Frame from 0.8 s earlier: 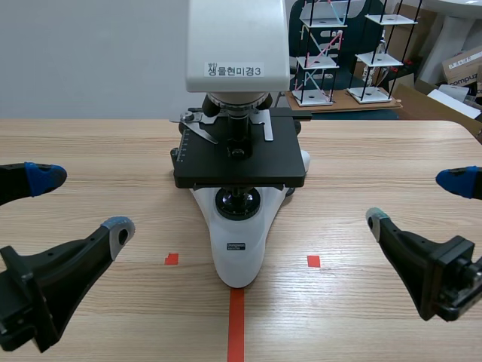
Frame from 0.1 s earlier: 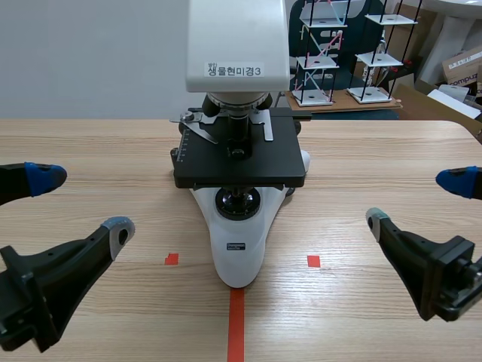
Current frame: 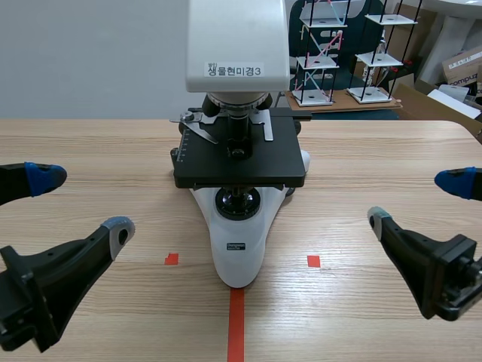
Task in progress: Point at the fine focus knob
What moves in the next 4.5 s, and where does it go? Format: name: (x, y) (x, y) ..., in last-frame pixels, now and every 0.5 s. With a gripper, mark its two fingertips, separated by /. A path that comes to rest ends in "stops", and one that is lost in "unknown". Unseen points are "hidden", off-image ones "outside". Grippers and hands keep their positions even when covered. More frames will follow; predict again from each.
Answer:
right gripper: (436, 179)/(373, 213) (439, 170)/(408, 185) (428, 155)/(425, 155) (374, 122)/(371, 123) (349, 115)/(346, 115) stops

